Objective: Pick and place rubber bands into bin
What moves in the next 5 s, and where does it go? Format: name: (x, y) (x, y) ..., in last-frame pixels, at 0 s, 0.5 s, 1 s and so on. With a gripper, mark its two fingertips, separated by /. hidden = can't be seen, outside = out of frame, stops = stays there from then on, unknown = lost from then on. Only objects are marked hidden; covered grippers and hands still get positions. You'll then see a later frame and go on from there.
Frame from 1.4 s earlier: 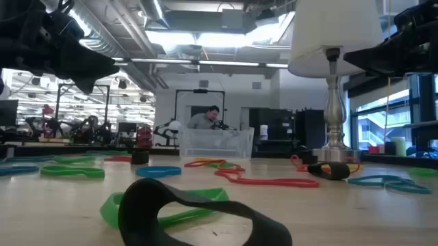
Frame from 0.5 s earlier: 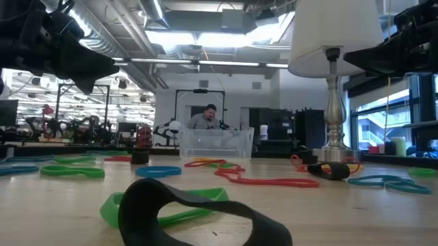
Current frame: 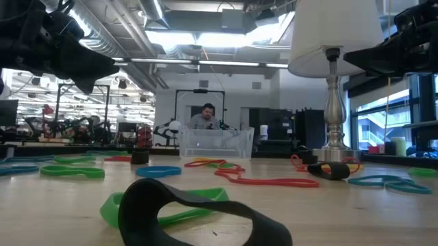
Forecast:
black rubber band: (310, 160) (310, 160) (310, 160) (310, 160) (310, 160) (310, 160) (310, 160) (310, 160) (307, 150) (276, 122) (232, 101)
robot's right gripper: (345, 56)/(344, 57) (345, 56)/(344, 57) (345, 56)/(344, 57) (338, 62)/(338, 62) (320, 72)/(320, 72) (306, 110)/(304, 109) (306, 148)/(299, 143) (315, 164)/(307, 159) (313, 161)/(313, 161) (276, 104)/(276, 104) (225, 104)/(226, 104)

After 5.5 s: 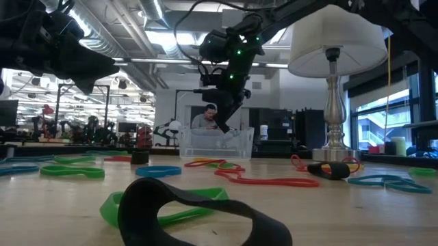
black rubber band: (222, 124) (225, 151) stops
robot's left gripper: (118, 71)/(114, 66) (118, 71)/(114, 66) (118, 71)/(114, 66) (118, 71)/(114, 65) (118, 71)/(114, 65) (118, 71)/(114, 65) (119, 69)/(115, 63) (122, 62)/(120, 55) stops
robot's right gripper: (218, 124)/(221, 123) (221, 118)/(225, 117) (234, 93)/(234, 93) (264, 97)/(264, 97) (274, 111)/(274, 111) (287, 128)/(287, 128) (288, 127)/(288, 127) (292, 131)/(291, 131) (292, 131)/(292, 131) (298, 136)/(298, 136) (308, 143)/(308, 143)

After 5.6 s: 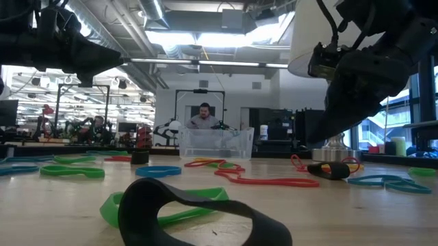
thin dark green rubber band: (94, 153) (94, 153) (94, 153) (94, 153) (94, 153) (94, 153) (92, 150) (100, 126) (145, 79) (193, 75) (208, 118)
robot's left gripper: (123, 63)/(121, 58) (124, 55)/(123, 50) (130, 68)/(132, 67) (107, 119)/(116, 121) (89, 142)/(99, 146) (81, 152)/(88, 155) (87, 154)/(87, 154) (100, 123)/(100, 123) (149, 67)/(149, 67) (201, 67)/(201, 67) (208, 123)/(208, 123)
robot's right gripper: (310, 143)/(310, 144) (306, 141)/(306, 142) (305, 141)/(305, 141) (304, 141)/(304, 141) (303, 139)/(302, 139) (303, 139)/(302, 139) (302, 139)/(302, 139) (303, 139)/(302, 139) (301, 137)/(301, 137) (293, 128)/(293, 129) (293, 128)/(293, 128)

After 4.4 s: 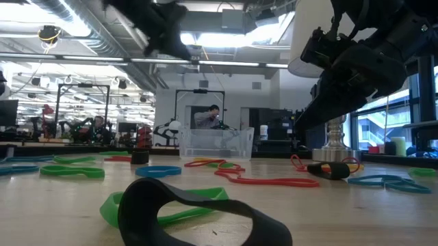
thin dark green rubber band: (189, 66) (207, 114) (208, 136) (209, 151) stops
robot's left gripper: (192, 61)/(192, 61) (208, 112)/(208, 112) (207, 145)/(207, 145) (206, 148)/(209, 149) (210, 114)/(212, 114) (206, 88)/(206, 88) (191, 82)/(191, 82) (188, 87)/(188, 87) (178, 121)/(178, 121) stops
robot's right gripper: (294, 130)/(294, 130) (293, 128)/(293, 128) (293, 128)/(293, 128) (293, 128)/(293, 128) (290, 124)/(289, 124) (288, 122)/(288, 123) (278, 106)/(278, 107) (281, 98)/(281, 98) (274, 120)/(271, 123) (295, 188)/(286, 183) (289, 195)/(288, 195)

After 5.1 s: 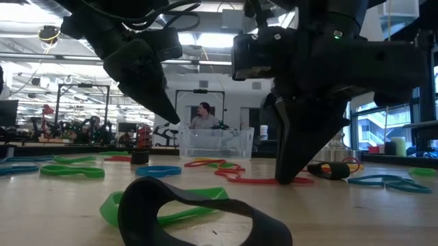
long red rubber band: (264, 178) (253, 148) (249, 121) (217, 84) (221, 125) (224, 140) (224, 151) stops
robot's left gripper: (177, 123)/(177, 123) (177, 123)/(177, 123) (178, 122)/(178, 122) (182, 119)/(182, 119) (181, 119)/(181, 119) (180, 120)/(180, 120) (180, 120)/(180, 120) (181, 120)/(181, 120) (184, 114)/(184, 114) (184, 83)/(184, 83) (136, 117)/(136, 117)
robot's right gripper: (285, 184)/(285, 184) (274, 123)/(274, 123) (249, 91)/(249, 91) (219, 57)/(219, 57) (221, 114)/(221, 114) (220, 128)/(224, 128) (220, 109)/(221, 110) (250, 100)/(250, 100) (311, 91)/(311, 91) (325, 93)/(325, 93) (325, 91)/(324, 92)

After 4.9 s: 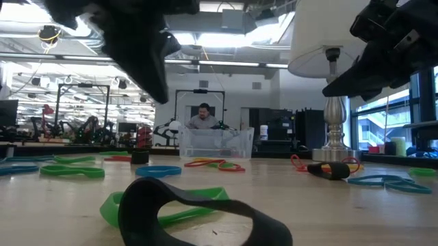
light green rubber band: (73, 172) (71, 170) (72, 171) (72, 171) (102, 149) (153, 112) (193, 98) (220, 105) (218, 131) (216, 135) (213, 151)
robot's left gripper: (160, 104)/(160, 104) (81, 169)/(79, 170) (80, 169)/(75, 171) (84, 167)/(77, 170) (86, 173)/(85, 173) (135, 113)/(135, 113) (212, 84)/(212, 84) (222, 108)/(222, 108) (214, 131)/(215, 131) (208, 134)/(211, 134) (198, 133)/(201, 135)

